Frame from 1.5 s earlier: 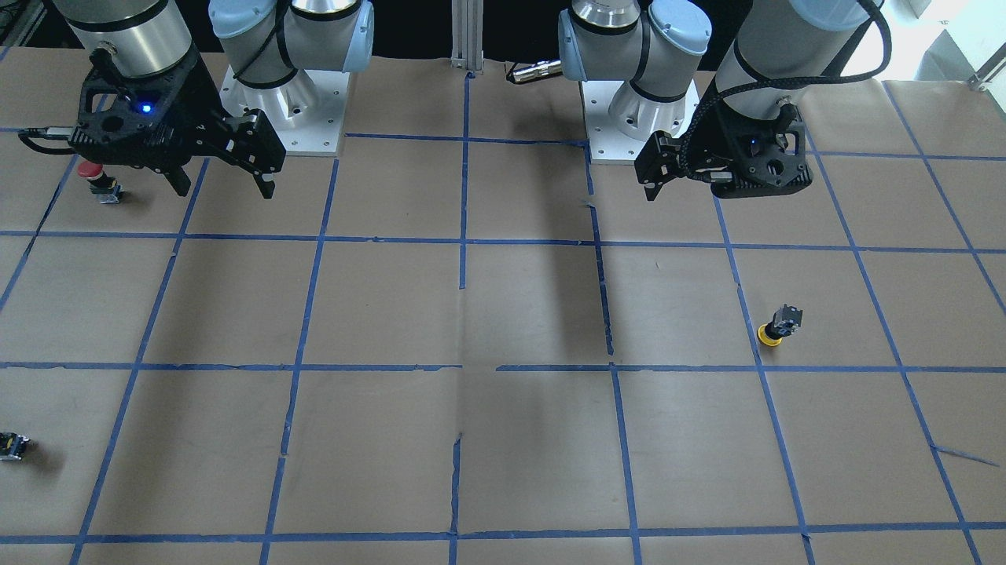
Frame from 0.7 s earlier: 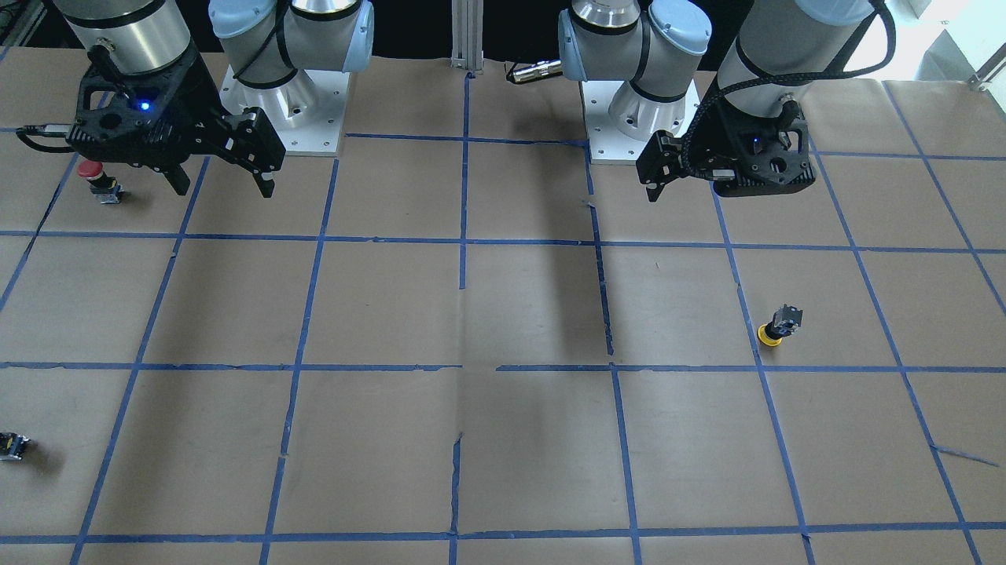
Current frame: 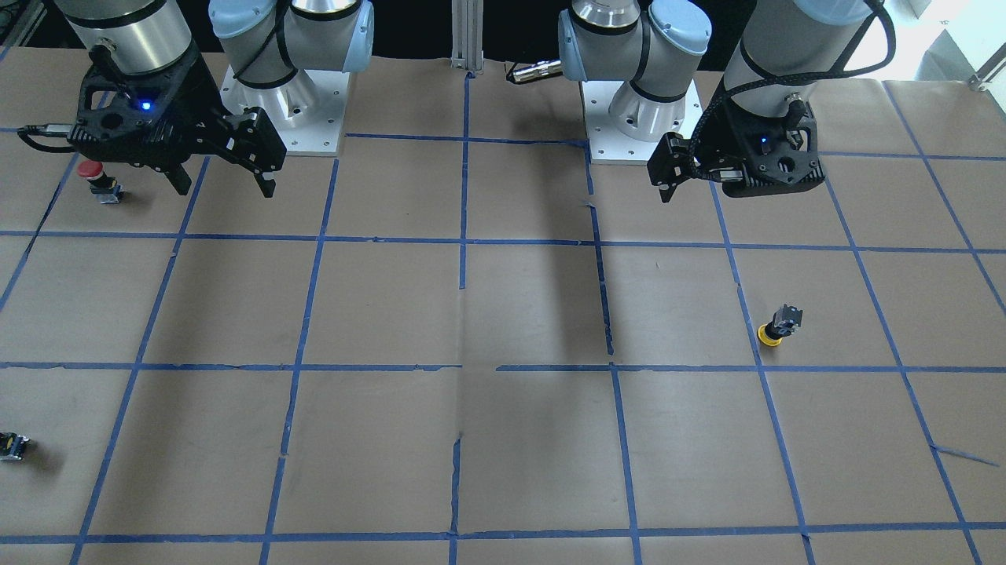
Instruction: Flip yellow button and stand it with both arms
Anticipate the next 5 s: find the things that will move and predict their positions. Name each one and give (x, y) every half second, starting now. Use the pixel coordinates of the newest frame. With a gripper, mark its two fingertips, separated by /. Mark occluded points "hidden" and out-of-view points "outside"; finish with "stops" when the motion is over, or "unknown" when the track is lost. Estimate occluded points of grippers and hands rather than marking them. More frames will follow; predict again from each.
yellow push button: (780, 326) (780, 326) (780, 326) (780, 326) (780, 326) (780, 326) (780, 326) (780, 326) (773, 325) (756, 321) (724, 312)
robot's left gripper: (735, 191)/(666, 198) (774, 196)/(709, 206) (829, 236)/(768, 237) (845, 279)/(787, 267) (830, 299)/(775, 282) (821, 310)/(769, 291) (811, 314)/(765, 297) (801, 316)/(763, 302) (790, 316)/(768, 308) (787, 319)/(768, 313) (740, 300)/(721, 297)
robot's right gripper: (268, 193)/(191, 190) (268, 193)/(192, 190) (268, 193)/(192, 190) (268, 193)/(192, 191) (269, 193)/(193, 191) (269, 193)/(193, 191) (266, 195)/(190, 192) (266, 204)/(189, 201) (266, 230)/(188, 227) (261, 259)/(182, 256) (265, 262)/(187, 262)

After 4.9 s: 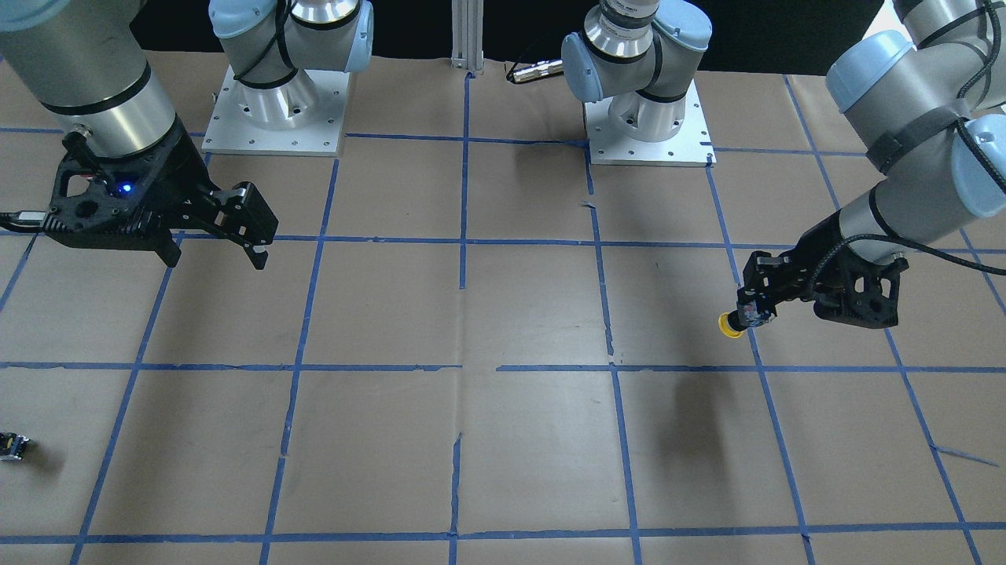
yellow push button: (744, 319) (644, 285) (545, 251) (464, 222) (459, 211) (452, 202) (445, 195) (437, 187) (423, 190) (385, 208) (299, 243)
robot's left gripper: (757, 302)/(738, 299) (630, 285)/(615, 285) (517, 231)/(509, 234) (475, 198)/(472, 202) (468, 184)/(469, 189) (455, 176)/(455, 180) (447, 163)/(447, 166) (446, 155)/(446, 159) (457, 148)/(458, 162) (487, 183)/(475, 195) (561, 237)/(533, 256)
robot's right gripper: (261, 262)/(182, 261) (303, 257)/(234, 263) (372, 232)/(332, 228) (375, 223)/(365, 195) (397, 231)/(389, 191) (433, 220)/(419, 186) (439, 212)/(430, 192) (437, 208)/(430, 195) (432, 208)/(426, 196) (386, 233)/(380, 221) (295, 267)/(286, 251)

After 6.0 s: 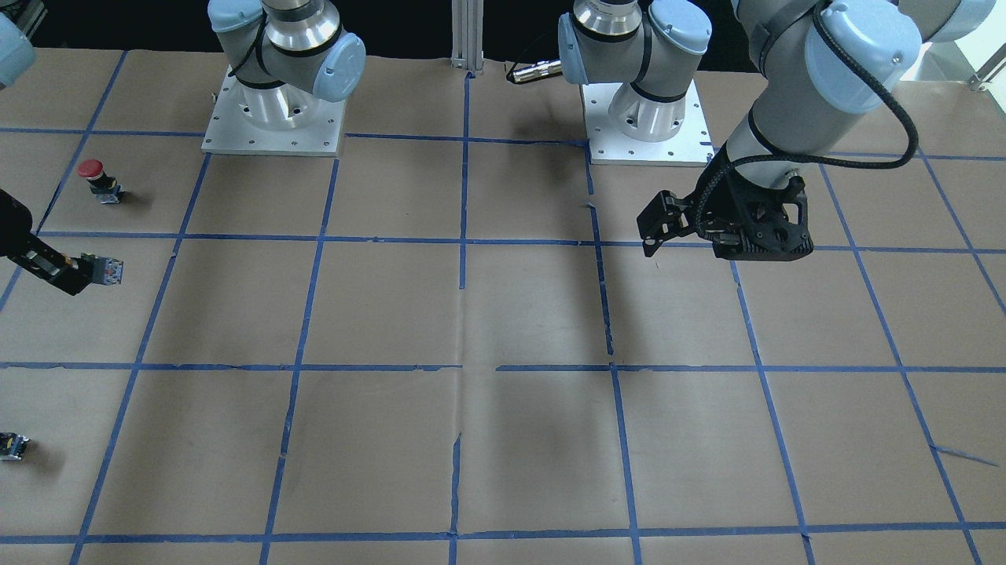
yellow push button: (91, 268) (63, 283) (43, 295) (41, 300) (38, 305) (39, 307) (49, 297) stops
robot's left gripper: (710, 252)/(647, 252) (744, 200)/(677, 201) (742, 184)/(678, 187) (740, 172)/(675, 175) (738, 183)/(670, 184) (700, 193)/(633, 189) (690, 194)/(624, 189) (690, 191)/(624, 185) stops
robot's right gripper: (87, 287)/(72, 276) (43, 311)/(27, 302) (50, 307)/(34, 298) (56, 312)/(43, 300) (20, 327)/(11, 312) (20, 317)/(23, 299) (33, 295)/(42, 277) (37, 291)/(47, 273) (39, 293)/(50, 276) (27, 299)/(47, 270) (11, 304)/(44, 255)

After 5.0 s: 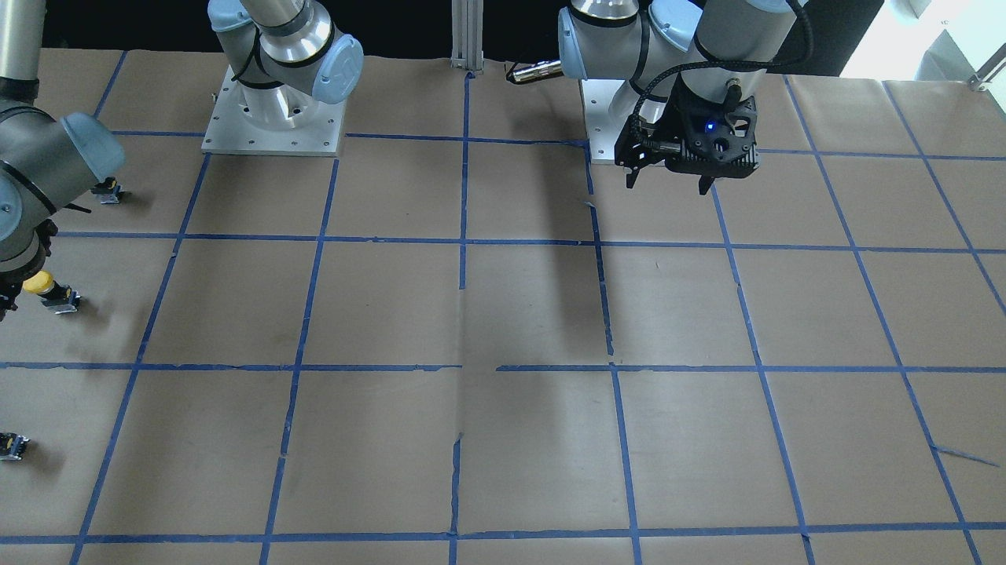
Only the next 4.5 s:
robot's right gripper: (9, 303)/(41, 254) outside outside (58, 243)/(41, 175) (238, 247)/(173, 207) (291, 232)/(211, 221) (302, 225)/(222, 223) (290, 224)/(209, 226) stops

